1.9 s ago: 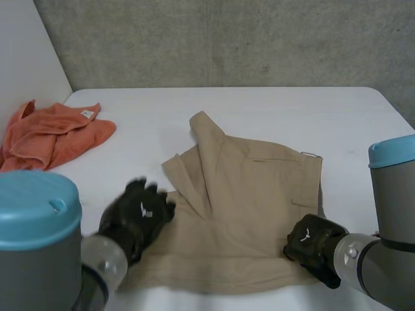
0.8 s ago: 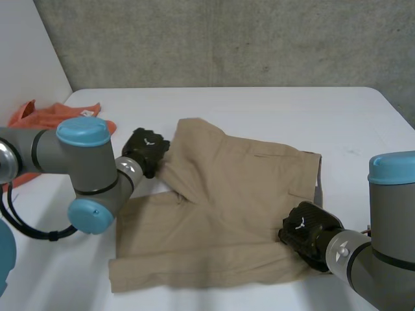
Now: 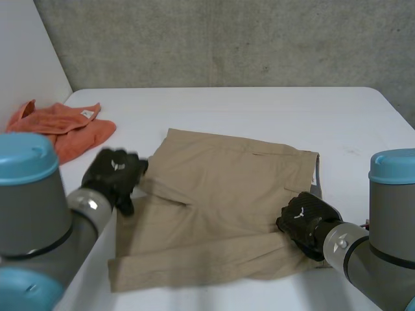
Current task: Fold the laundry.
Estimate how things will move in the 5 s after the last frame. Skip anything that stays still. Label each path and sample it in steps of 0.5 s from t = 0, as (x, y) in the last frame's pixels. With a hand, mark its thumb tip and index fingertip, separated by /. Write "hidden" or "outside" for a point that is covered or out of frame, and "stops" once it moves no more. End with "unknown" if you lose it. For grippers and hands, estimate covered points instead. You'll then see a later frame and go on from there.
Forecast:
khaki shorts: (219, 209) (219, 209) (219, 209) (224, 188) (233, 156) (237, 163) (238, 164) (262, 169) (252, 174) (234, 178) (235, 181)
left robot hand: (129, 213)/(146, 164) (135, 264)/(152, 238) (128, 289)/(152, 245) (148, 180)/(157, 155) (170, 127)/(178, 104) (166, 110)/(174, 54) (162, 166)/(172, 105) (157, 186)/(168, 122) (154, 153)/(161, 85) (183, 168)/(189, 108) (210, 187)/(227, 131)
right robot hand: (290, 236)/(278, 224) (291, 231)/(279, 219) (291, 231)/(279, 220) (289, 183)/(276, 168) (278, 133)/(270, 113) (306, 117)/(296, 62) (307, 176)/(298, 140) (348, 176)/(335, 150) (283, 184)/(250, 151) (243, 199)/(216, 158) (281, 189)/(274, 141)

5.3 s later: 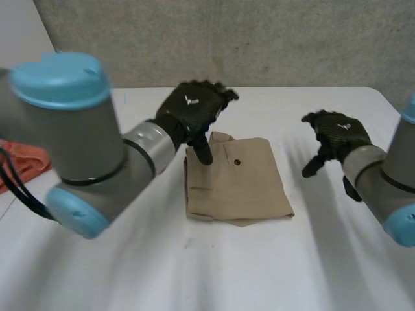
khaki shorts: (235, 181) (235, 181) (236, 179) (238, 177) (239, 178) (288, 151) (353, 134) (375, 135) stops
orange towel: (47, 140) (47, 140) (47, 140) (47, 140) (47, 140) (47, 140) (47, 140) (47, 140) (47, 140) (51, 138) (92, 145)
left robot hand: (207, 162)/(237, 97) (212, 173)/(250, 102) (209, 177)/(247, 107) (208, 180)/(245, 110) (207, 185)/(244, 116) (207, 186)/(243, 118) (208, 188)/(244, 120) (168, 161)/(194, 94) (101, 115)/(110, 48) (61, 140)/(75, 101) (98, 127)/(109, 89)
right robot hand: (305, 174)/(303, 119) (281, 216)/(279, 167) (265, 202)/(263, 168) (270, 186)/(269, 164) (275, 194)/(270, 169) (329, 152)/(324, 135) outside outside (270, 147)/(246, 95) (260, 228)/(223, 172) (282, 219)/(247, 162)

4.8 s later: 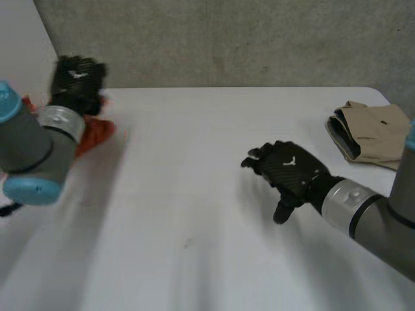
orange towel: (56, 135) (145, 160) (145, 160) (146, 160) (168, 168) (196, 182) (197, 185) (197, 183) (196, 174) (190, 150) (185, 137)
left robot hand: (97, 109)/(105, 81) (98, 154)/(115, 102) (93, 185)/(112, 148) (101, 174)/(115, 151) (164, 179)/(175, 155) (205, 185)/(217, 150) (144, 169)/(162, 127) (149, 162)/(165, 131) (149, 143)/(163, 117) (127, 91)/(140, 60) (104, 60)/(115, 29)
right robot hand: (278, 221)/(242, 165) (288, 215)/(255, 158) (290, 219)/(259, 163) (290, 221)/(258, 166) (305, 209)/(279, 154) (322, 199)/(303, 144) (313, 215)/(291, 159) (307, 223)/(284, 167) (294, 228)/(273, 173) (268, 203)/(258, 159) (257, 157)/(253, 130)

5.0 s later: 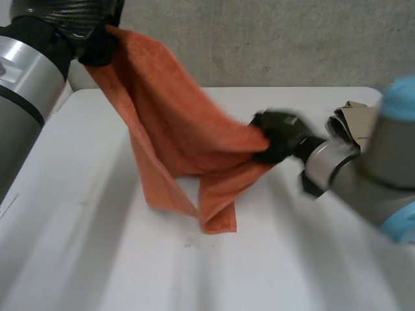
orange towel: (185, 137) (227, 179) (220, 16) (230, 163) (222, 166) (193, 154) (181, 145) (194, 148) (233, 170) (223, 32) (204, 141)
left robot hand: (104, 60)/(115, 29) (115, 156)/(125, 135) outside (124, 157)/(132, 133) (88, 141)/(95, 117) (80, 112)/(87, 83) (76, 100)/(82, 71) (85, 107)/(92, 82) (112, 128)/(121, 110) outside (100, 165)/(106, 146)
right robot hand: (257, 157)/(253, 130) (303, 163)/(276, 144) outside (268, 224)/(233, 181) (335, 189)/(313, 140) (307, 213)/(294, 179) (301, 187)/(291, 165) (318, 147)/(306, 129) (334, 128)/(314, 109) outside (293, 173)/(276, 155)

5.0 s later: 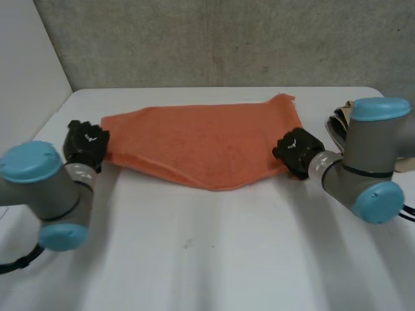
orange towel: (204, 141) (201, 181) (204, 174) (204, 175) (204, 176) (206, 130) (213, 141) (201, 117) (200, 156) (211, 192) (203, 187)
left robot hand: (100, 165)/(106, 146) (71, 204)/(88, 181) (85, 165)/(95, 144) (87, 169)/(97, 148) (88, 171)/(99, 149) (23, 119)/(30, 91) (79, 104)/(85, 86) (89, 119)/(94, 100) (75, 178)/(83, 159) (74, 185)/(83, 169) (94, 162)/(101, 144)
right robot hand: (293, 173)/(276, 155) (314, 203)/(293, 181) (294, 207)/(284, 155) (300, 227)/(293, 187) (314, 212)/(312, 191) (399, 119)/(377, 95) (334, 101)/(320, 81) (308, 115)/(292, 93) (325, 183)/(302, 161) (331, 195)/(310, 177) (297, 156)/(284, 137)

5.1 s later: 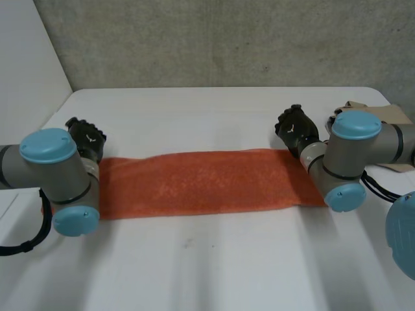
orange towel: (200, 185) (200, 185) (204, 186) (215, 190) (227, 198) (231, 201) (237, 202) (251, 204) (251, 204) (249, 204) (243, 204)
left robot hand: (98, 159)/(104, 139) (87, 160)/(93, 104) (99, 175)/(106, 118) (99, 176)/(107, 118) (98, 175)/(106, 116) (121, 175)/(133, 114) (160, 175)/(177, 113) (143, 169)/(156, 103) (140, 168)/(148, 102) (142, 173)/(151, 108) (141, 171)/(149, 105)
right robot hand: (289, 149)/(278, 129) (340, 179)/(324, 130) (343, 203)/(332, 178) (301, 205)/(286, 186) (223, 217)/(198, 193) (225, 230)/(187, 186) (274, 241)/(248, 196) (236, 220)/(205, 186) (319, 212)/(300, 172) (328, 225)/(318, 203) (314, 208)/(300, 185)

